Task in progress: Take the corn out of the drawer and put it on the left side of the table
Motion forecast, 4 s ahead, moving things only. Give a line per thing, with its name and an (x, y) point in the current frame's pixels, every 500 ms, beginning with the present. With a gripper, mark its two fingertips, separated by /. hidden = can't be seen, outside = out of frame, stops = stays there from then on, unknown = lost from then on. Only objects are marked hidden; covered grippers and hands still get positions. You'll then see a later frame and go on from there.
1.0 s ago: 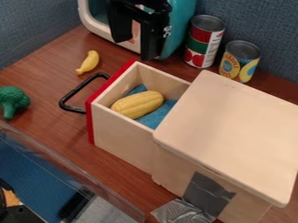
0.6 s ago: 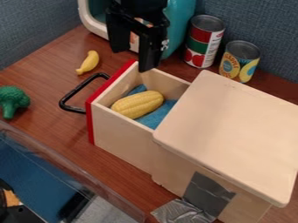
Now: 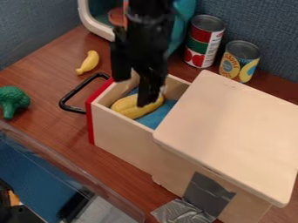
yellow toy corn: (137, 104) (137, 104) (136, 104) (136, 97) (142, 66) (95, 18) (44, 29) (27, 53) (27, 67)
blue cloth: (148, 109) (148, 109) (147, 109) (146, 106) (143, 98) (144, 101) stops
black robot gripper: (122, 80)/(146, 103) (125, 91)/(145, 114) (126, 97)/(143, 117) (125, 93)/(139, 108) (127, 60)/(142, 71) (80, 15)/(98, 21) (29, 29)/(50, 33) (13, 56)/(35, 58) (15, 71)/(40, 68)

